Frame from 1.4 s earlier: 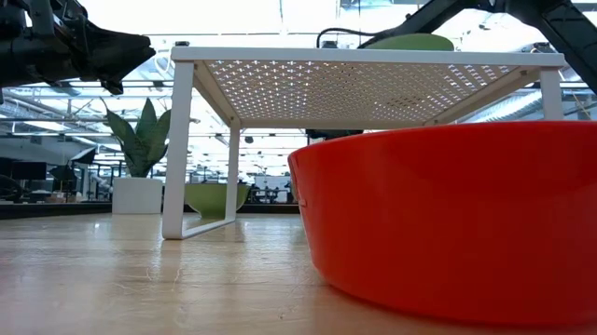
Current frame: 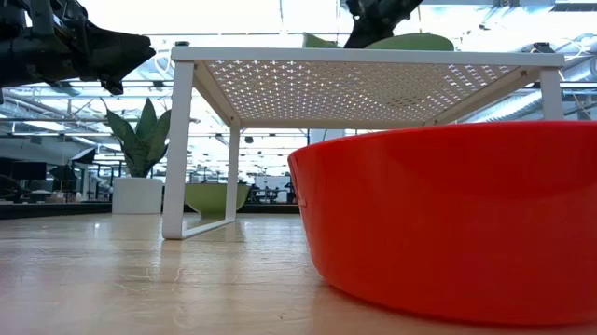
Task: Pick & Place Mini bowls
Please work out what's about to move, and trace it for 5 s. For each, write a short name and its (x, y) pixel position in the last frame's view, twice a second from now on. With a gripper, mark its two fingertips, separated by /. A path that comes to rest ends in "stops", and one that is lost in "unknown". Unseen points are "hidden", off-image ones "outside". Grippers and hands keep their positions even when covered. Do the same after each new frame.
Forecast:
green mini bowl: (335, 58) (351, 39) (367, 21) (382, 3) (395, 10) (396, 14) (399, 16) (403, 14) (404, 29) (407, 44) (408, 49)
robot's right gripper: (341, 61)/(341, 62) (345, 38)/(345, 38) (360, 26)/(360, 26) (383, 27)/(383, 28) (397, 41)/(397, 41) (397, 44)/(397, 44) (400, 48)/(401, 48) (404, 43)/(404, 44) (406, 54)/(406, 54) (410, 71)/(410, 71) (410, 73)/(410, 74)

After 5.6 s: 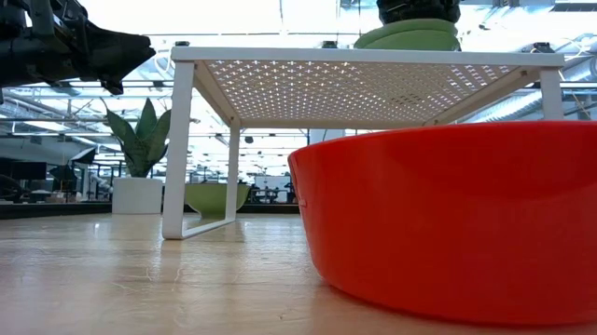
robot's right gripper: (407, 72)/(410, 77) (404, 70)/(411, 80) (399, 61)/(407, 74) (396, 57)/(405, 69) (385, 34)/(393, 49) (374, 31)/(374, 32) (405, 83)/(405, 83) (393, 63)/(393, 63) (392, 70)/(392, 70) (391, 59)/(391, 59) (423, 25)/(423, 25)

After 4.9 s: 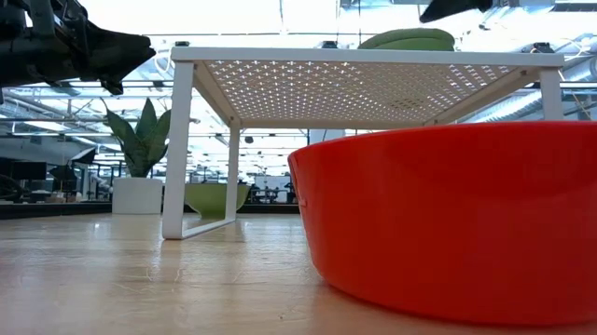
green mini bowl with floral interior: (215, 200) (215, 200) (215, 200) (215, 200) (215, 200) (215, 200) (215, 200) (215, 200) (211, 169) (229, 89) (261, 33)
robot's left gripper: (155, 50)/(150, 43) (155, 50)/(150, 43) (153, 42)/(148, 34) (161, 73)/(161, 63) (179, 142)/(194, 133) (175, 182)/(197, 177) (179, 200)/(200, 198) (187, 201)/(198, 200) (196, 178)/(197, 178) (212, 82)/(213, 82) (243, 15)/(243, 16)
robot's right gripper: (420, 23)/(420, 23) (428, 49)/(428, 49) (444, 21)/(444, 21) (442, 25)/(442, 25) (438, 40)/(438, 40) (438, 41)/(438, 41) (437, 42)/(437, 42) (437, 44)/(437, 44) (436, 46)/(436, 46) (436, 47)/(436, 47) (425, 53)/(426, 53)

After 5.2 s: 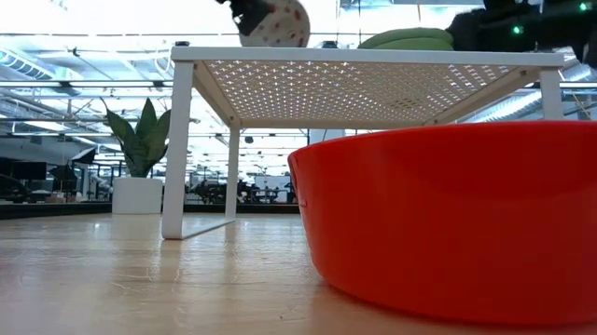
green mini bowl with floral interior: (274, 24) (320, 8) (342, 3) (353, 2) (355, 3) (355, 5) (351, 2) (347, 0) (361, 2) (365, 1) (376, 0)
robot's left gripper: (263, 6)/(263, 6) outside outside outside outside outside outside outside (237, 5)/outside (236, 9)/(238, 2) (234, 21)/(235, 14)
robot's right gripper: (409, 47)/(412, 47) (397, 15)/(407, 17) (381, 1)/(391, 3) outside (379, 2)/(380, 2) (378, 0)/(378, 0) outside outside (370, 22)/(370, 22) (366, 16)/(366, 16) (376, 2)/(376, 2)

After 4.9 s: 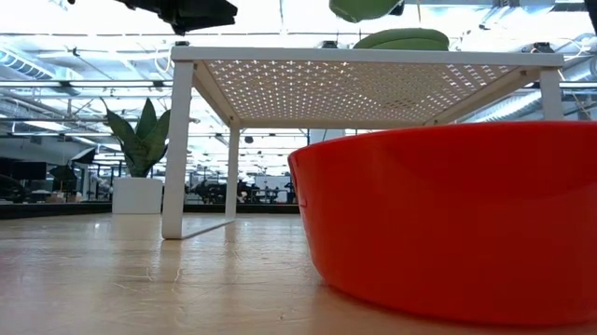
green mini bowl with floral interior: (368, 0) (410, 0) (425, 10) (412, 29) (405, 48) stops
robot's right gripper: (370, 11)/(370, 11) outside (431, 37)/(431, 37) (419, 49)/(419, 49) (409, 50)/(411, 55) (400, 45)/(403, 52) (422, 2)/(422, 7) (399, 15)/(399, 15) (403, 14)/(403, 14) (407, 13)/(407, 13) (401, 32)/(401, 32)

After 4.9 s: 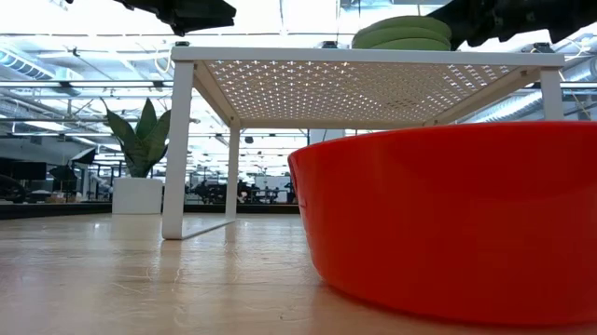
robot's left gripper: (234, 20)/(235, 13) (234, 21)/(234, 14) (247, 6)/outside outside (382, 30)/(386, 16) (363, 5)/outside outside outside outside outside outside
robot's right gripper: (403, 32)/(403, 32) (400, 16)/(400, 16) (397, 8)/(397, 8) (416, 0)/(416, 0) (417, 4)/(417, 4) (417, 6)/(417, 6) outside outside outside outside outside

